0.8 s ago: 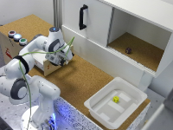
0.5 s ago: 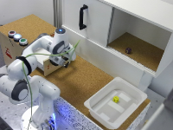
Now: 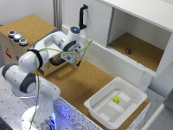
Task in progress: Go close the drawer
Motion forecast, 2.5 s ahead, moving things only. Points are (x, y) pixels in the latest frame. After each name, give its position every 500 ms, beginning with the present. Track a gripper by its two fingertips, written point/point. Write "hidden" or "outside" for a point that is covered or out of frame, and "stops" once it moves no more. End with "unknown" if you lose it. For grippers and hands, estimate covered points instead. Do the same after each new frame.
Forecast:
gripper: (75, 57)/(67, 53) (74, 55)/(66, 50) (73, 57)/(66, 52) (73, 59)/(65, 55) (70, 59)/(65, 56) (67, 57)/(65, 56)

